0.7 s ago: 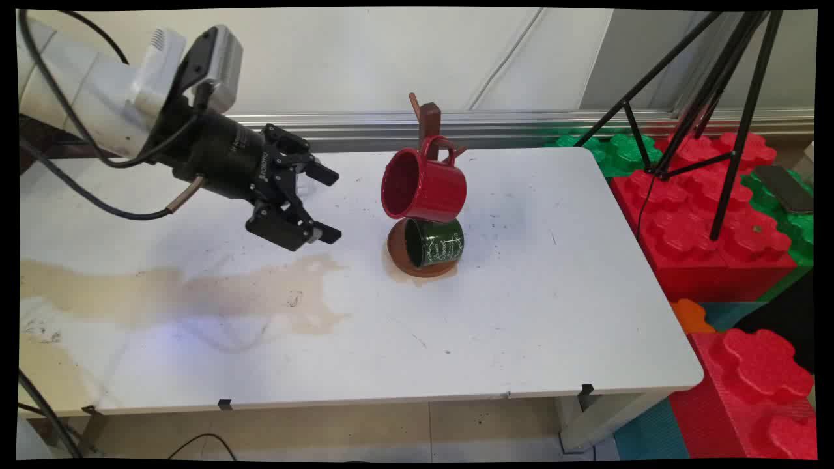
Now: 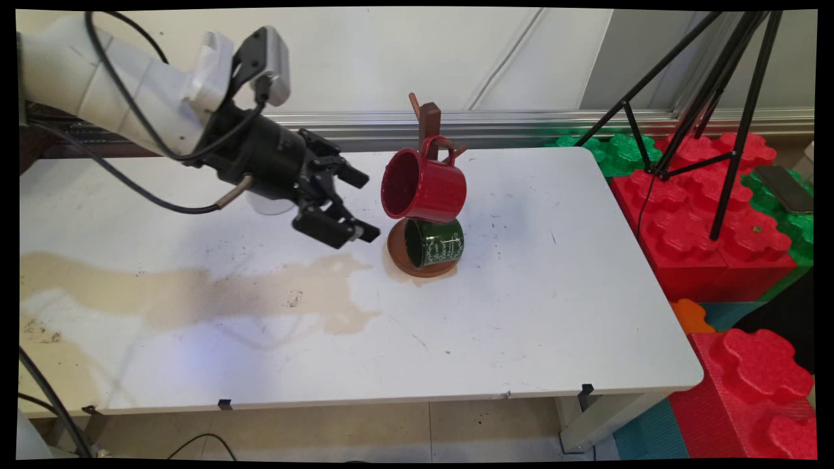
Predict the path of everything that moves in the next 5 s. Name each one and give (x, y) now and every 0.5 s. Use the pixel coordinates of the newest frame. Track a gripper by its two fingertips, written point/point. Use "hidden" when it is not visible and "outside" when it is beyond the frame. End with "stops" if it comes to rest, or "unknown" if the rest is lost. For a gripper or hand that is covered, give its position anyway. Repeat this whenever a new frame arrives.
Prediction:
red mug: (425, 184) (425, 184) (425, 184) (425, 184) (425, 184) (431, 185) (431, 184) (426, 190) (422, 199) (417, 208) (375, 203)
black two-finger gripper: (365, 181)/(377, 234) (391, 180)/(407, 225) (417, 179)/(438, 216) (430, 179)/(455, 214) (443, 179)/(469, 213) (451, 195)/(461, 208) (451, 198)/(458, 205) (444, 208)/(451, 216) (435, 223)/(441, 231) (427, 237)/(432, 247) (381, 233)/(385, 244)

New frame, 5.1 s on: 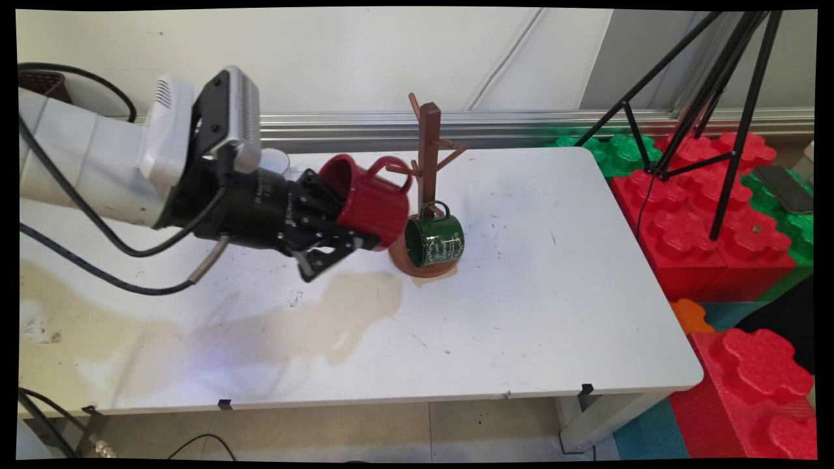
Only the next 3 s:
red mug: (362, 201) (328, 196) (311, 204) (296, 215) (285, 232) (281, 241) (280, 240)
black two-finger gripper: (367, 232)/(371, 242) (330, 226)/(331, 236) (310, 230)/(310, 239) (292, 236)/(292, 245) (280, 250)/(278, 259) (276, 253)/(274, 266) (276, 245)/(272, 275)

